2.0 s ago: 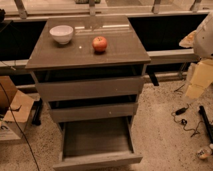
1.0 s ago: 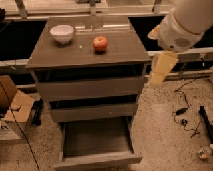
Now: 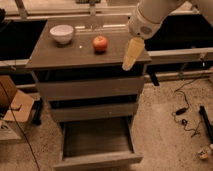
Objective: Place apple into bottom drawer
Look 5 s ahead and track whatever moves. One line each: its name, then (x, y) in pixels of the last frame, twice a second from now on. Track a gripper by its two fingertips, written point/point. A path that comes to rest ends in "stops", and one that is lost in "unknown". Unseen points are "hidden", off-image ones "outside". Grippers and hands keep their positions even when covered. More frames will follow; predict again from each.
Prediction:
robot gripper: (126, 68)/(126, 26) (120, 65)/(122, 25) (116, 60)/(119, 24) (112, 56)/(116, 23) (106, 54)/(111, 24) (100, 52)/(106, 25) (95, 49)/(102, 27) (94, 51)/(100, 31) (93, 53)/(99, 35) (93, 47)/(96, 37) (92, 47)/(95, 36)

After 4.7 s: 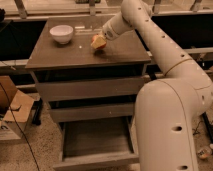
red apple: (99, 42) (98, 41) (97, 50) (96, 62) (95, 78) (95, 92) (95, 96) (95, 100) (95, 109) (95, 115) (97, 120)
robot gripper: (93, 46)/(96, 36) (91, 47)/(94, 36) (91, 56)/(93, 43) (90, 71)/(92, 53) (89, 87)/(92, 69) (89, 100)/(92, 85) (89, 103)/(92, 90) (88, 106)/(92, 94) (88, 115)/(92, 103) (88, 120)/(92, 109) (91, 125)/(94, 115)

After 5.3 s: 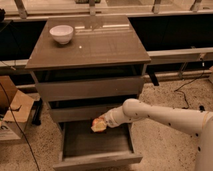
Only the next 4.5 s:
red apple: (99, 125) (97, 127) (93, 131) (93, 136) (93, 140) (94, 141) (93, 142) (93, 144) (92, 146) (92, 148)
robot gripper: (93, 129)/(95, 119) (91, 132)/(93, 122) (87, 136)/(90, 126) (87, 139)/(90, 131) (87, 143)/(90, 135) (88, 144)/(91, 136) (88, 145)/(90, 137) (88, 147)/(90, 139) (88, 149)/(90, 141) (88, 151)/(90, 143)

